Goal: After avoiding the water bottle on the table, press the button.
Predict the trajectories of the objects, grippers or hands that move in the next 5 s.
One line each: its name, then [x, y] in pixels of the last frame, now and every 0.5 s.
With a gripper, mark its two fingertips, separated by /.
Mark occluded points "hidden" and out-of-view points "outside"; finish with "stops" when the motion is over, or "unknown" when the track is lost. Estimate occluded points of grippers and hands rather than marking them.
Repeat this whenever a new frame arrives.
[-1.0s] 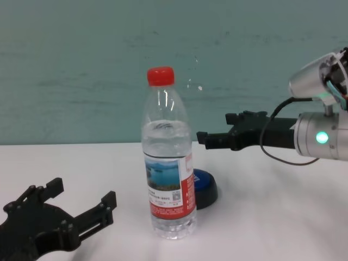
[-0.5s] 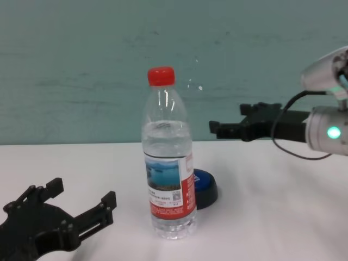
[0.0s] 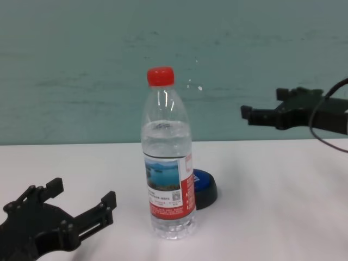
robot's right gripper: [245, 101]/[280, 86] [276, 99]/[316, 84] [302, 103]/outside [312, 112]/outside [292, 131]/[342, 117] [267, 148]/[315, 131] [254, 155]/[300, 135] [255, 155]/[302, 137] [262, 147]/[309, 134] [267, 153]/[312, 142] [267, 157]/[311, 148]

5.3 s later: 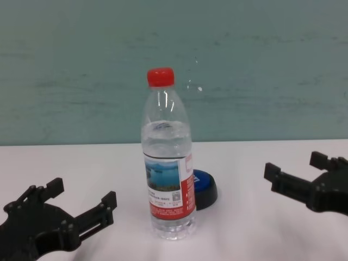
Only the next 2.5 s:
robot's right gripper: [265, 157]/[308, 148] [260, 160]/[301, 152] [259, 162]/[300, 156] stops

